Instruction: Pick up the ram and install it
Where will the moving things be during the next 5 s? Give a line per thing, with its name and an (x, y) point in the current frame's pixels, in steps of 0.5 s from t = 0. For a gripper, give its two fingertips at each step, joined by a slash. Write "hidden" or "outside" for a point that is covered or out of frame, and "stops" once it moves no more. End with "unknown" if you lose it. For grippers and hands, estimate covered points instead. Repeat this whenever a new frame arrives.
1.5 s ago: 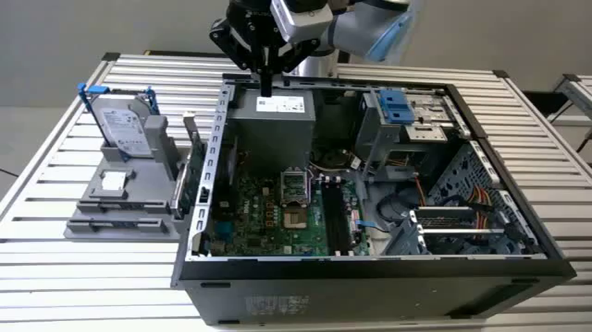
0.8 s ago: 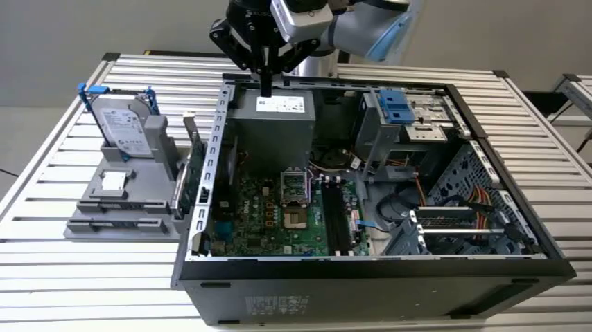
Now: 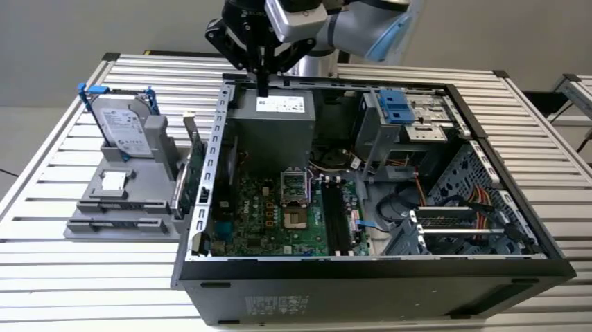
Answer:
gripper: (264, 92)/(264, 92) (260, 92)/(260, 92) (255, 92)/(255, 92) (250, 92)/(250, 92) (245, 92)/(245, 92) (241, 92)/(241, 92) (238, 92)/(238, 92) (235, 92)/(235, 92) (231, 91)/(231, 91) (228, 91)/(228, 91) (225, 91)/(225, 91)

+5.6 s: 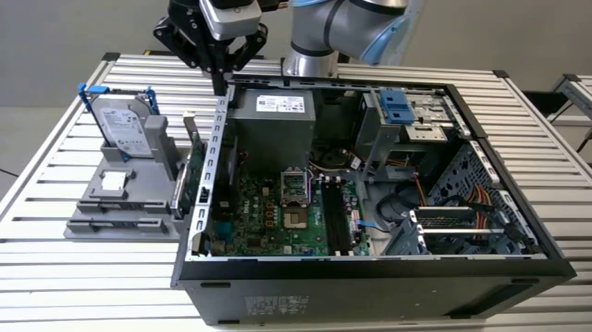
gripper: (222, 91)/(222, 91) (218, 91)/(218, 91) (215, 91)/(215, 91) (212, 91)/(212, 91) (209, 91)/(209, 91) (206, 91)/(206, 91) (203, 91)/(203, 91) (201, 91)/(201, 91) (199, 90)/(199, 90) stops

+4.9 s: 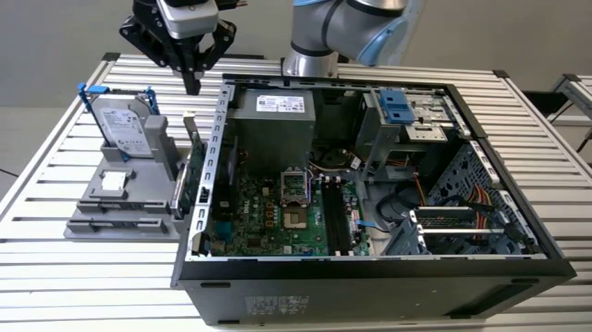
gripper: (195, 90)/(195, 90) (191, 90)/(191, 90) (187, 90)/(187, 90) (184, 90)/(184, 90) (179, 90)/(179, 90) (174, 90)/(174, 90) (170, 90)/(170, 90) (166, 90)/(166, 90) (161, 89)/(161, 89) (154, 89)/(154, 89) (148, 89)/(148, 89)

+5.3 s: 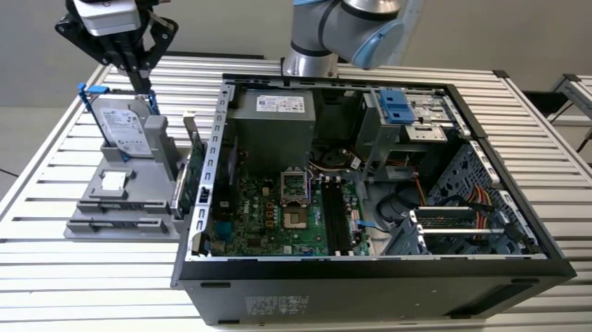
gripper: (144, 89)/(144, 89) (138, 89)/(138, 89) (131, 89)/(131, 89) (123, 88)/(123, 88) (116, 88)/(116, 88) (109, 88)/(109, 88) (105, 88)/(105, 88) (103, 88)/(103, 88) stops

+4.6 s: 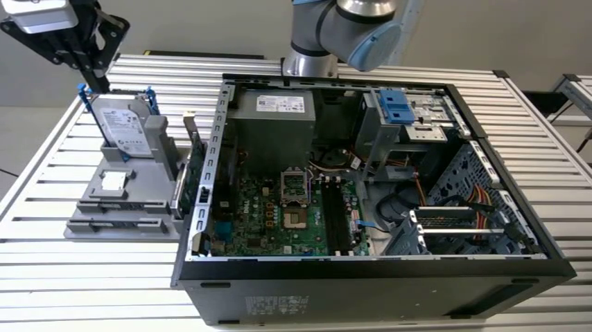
gripper: (102, 88)/(102, 88) (100, 91)/(100, 91) (97, 95)/(97, 95) (93, 99)/(93, 99) (89, 103)/(89, 103) (85, 107)/(85, 107) (82, 111)/(82, 111) (80, 112)/(80, 112) (77, 116)/(77, 116) (74, 120)/(74, 120) (72, 123)/(72, 123)

